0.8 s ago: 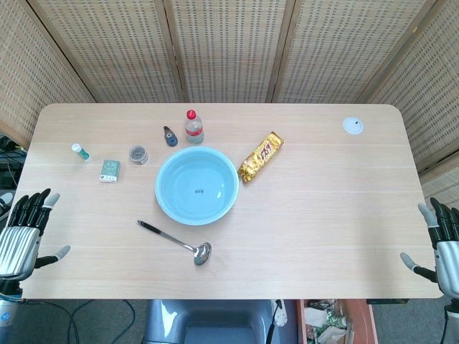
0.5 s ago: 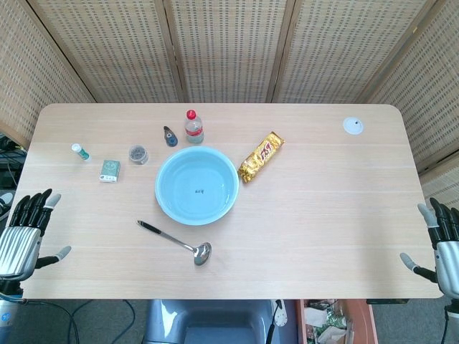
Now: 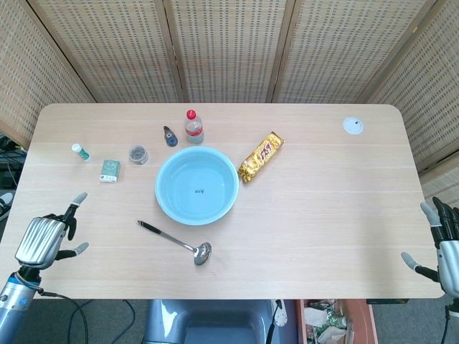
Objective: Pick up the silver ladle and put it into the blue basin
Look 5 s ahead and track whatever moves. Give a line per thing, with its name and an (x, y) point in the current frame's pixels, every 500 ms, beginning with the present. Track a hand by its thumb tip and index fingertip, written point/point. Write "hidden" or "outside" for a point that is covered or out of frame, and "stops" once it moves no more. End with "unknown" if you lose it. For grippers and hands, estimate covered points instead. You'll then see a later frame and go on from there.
silver ladle with black handle: (181, 243) (181, 243) (181, 243) (181, 243) (181, 243) (181, 243) (180, 244) (181, 246) (186, 240) (189, 205) (188, 180)
left robot hand: (87, 244)/(86, 193) (112, 247)/(128, 204) (132, 239)/(145, 214) (143, 237)/(153, 217) (150, 235)/(159, 220) (154, 235)/(162, 223) (156, 234)/(164, 224) (157, 233)/(164, 225) (158, 226)/(165, 218) (159, 194)/(165, 185) (158, 169)/(165, 160)
right robot hand: (402, 253)/(422, 203) (400, 252)/(418, 202) (399, 252)/(417, 201) (399, 252)/(417, 201) (399, 253)/(417, 202) (400, 253)/(417, 202) (401, 253)/(418, 202) (402, 252)/(419, 201) (402, 252)/(420, 201) (404, 250)/(423, 200) (408, 247)/(429, 197)

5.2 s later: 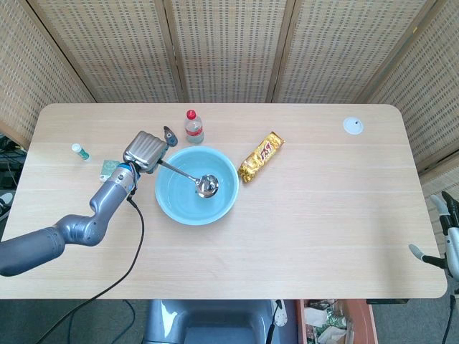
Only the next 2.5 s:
silver ladle with black handle: (186, 176) (187, 175) (192, 180) (195, 181) (195, 179) (192, 178)
left robot hand: (158, 164)/(165, 154) (165, 163)/(173, 153) (173, 169)/(181, 161) (174, 169)/(182, 161) (168, 166)/(176, 157) (165, 165)/(172, 155)
right robot hand: (410, 245)/(431, 196) (414, 243)/(437, 194) stops

